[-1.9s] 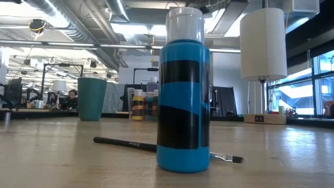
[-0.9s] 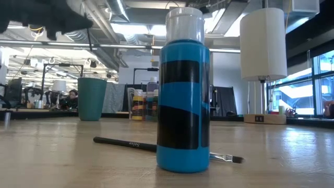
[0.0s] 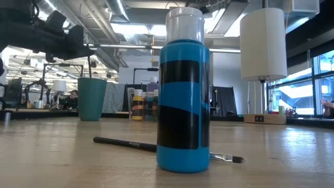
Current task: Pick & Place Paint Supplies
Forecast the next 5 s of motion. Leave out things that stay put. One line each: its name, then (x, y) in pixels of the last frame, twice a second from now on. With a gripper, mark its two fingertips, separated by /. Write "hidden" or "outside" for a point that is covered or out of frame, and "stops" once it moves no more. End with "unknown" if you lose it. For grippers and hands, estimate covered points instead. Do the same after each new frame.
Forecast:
blue paint bottle: (184, 93) (184, 93) (184, 93) (184, 93) (183, 93) (183, 93) (182, 92) (183, 95) (183, 97) (172, 82) (145, 43)
black paintbrush with silver ferrule: (167, 149) (167, 149) (167, 149) (167, 149) (168, 149) (168, 149) (169, 149) (171, 147) (174, 146) (177, 144) (182, 141)
robot's left gripper: (93, 55)/(94, 55) (94, 61)/(96, 59) (103, 39)/(105, 34) (103, 21)/(100, 14) (105, 33)/(103, 26) (107, 41)/(105, 34) (107, 40)/(105, 31) (108, 44)/(106, 35) (108, 44)/(106, 35) (106, 43)/(103, 33) (94, 21)/(87, 15)
robot's right gripper: outside outside outside outside outside/(189, 15) outside/(190, 35) (179, 3)/(185, 52) (168, 33)/(178, 74) (160, 45)/(171, 73) (155, 48)/(161, 62) outside

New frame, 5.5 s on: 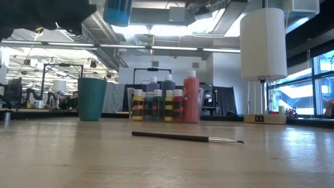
blue paint bottle: (118, 3) (116, 7) (113, 7) hidden hidden hidden hidden hidden hidden hidden hidden
robot's left gripper: (97, 9)/(90, 3) (112, 4)/outside (127, 12)/outside (129, 11)/(119, 4) (129, 14)/(124, 8) outside outside outside outside outside outside

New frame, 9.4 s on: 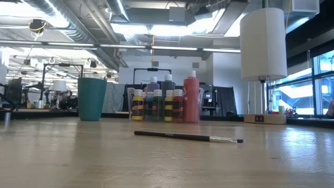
blue paint bottle: hidden (127, 10) (147, 51) (148, 67) (149, 76) (150, 85) (150, 98) (149, 105) stops
robot's left gripper: outside (127, 1)/outside (147, 44)/(149, 42) (149, 60)/(152, 58) (151, 72)/(154, 71) (150, 74)/(153, 73) (152, 89)/(155, 89) (151, 89)/(156, 88) (151, 60)/(155, 58) (141, 31)/(141, 23) (111, 27)/(107, 16)
robot's right gripper: outside outside outside outside outside outside outside outside outside outside (311, 34)/(283, 47)

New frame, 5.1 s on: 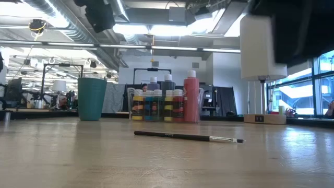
black paintbrush with silver ferrule: (188, 137) (188, 137) (188, 137) (188, 137) (188, 137) (188, 137) (188, 137) (188, 137) (188, 137) (188, 135) (188, 126)
robot's left gripper: (111, 27)/(106, 16) (89, 10)/outside outside outside outside outside outside outside outside outside outside
robot's right gripper: (295, 68)/(271, 73) (267, 99)/(251, 106) (254, 144)/(246, 140) (223, 142)/(224, 138) (226, 144)/(225, 139) (240, 153)/(237, 148) (249, 155)/(246, 151) (259, 157)/(254, 152) (256, 156)/(253, 152) (253, 154)/(252, 153) (248, 153)/(248, 153)

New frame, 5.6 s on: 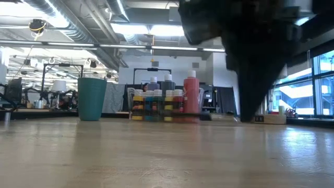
black paintbrush with silver ferrule: (188, 115) (169, 59) (142, 50) (129, 48) (124, 47) (123, 46) (122, 45) (123, 44) (123, 43) (107, 25) (93, 1)
robot's left gripper: outside outside (99, 12)/(90, 21) (101, 20)/(92, 30) (106, 35)/(98, 44) (109, 37)/(101, 46) (110, 41)/(105, 46) (103, 47)/(103, 48) (101, 46)/(100, 46) (94, 28)/(94, 28) (91, 5)/(91, 4)
robot's right gripper: (238, 114)/(238, 114) (214, 61)/(214, 61) (176, 57)/(176, 57) (159, 58)/(159, 58) (155, 56)/(155, 56) (153, 56)/(153, 56) (153, 55)/(153, 55) (154, 55)/(155, 56) (180, 65)/(185, 67) (216, 67)/(219, 63) (205, 50)/(210, 45)

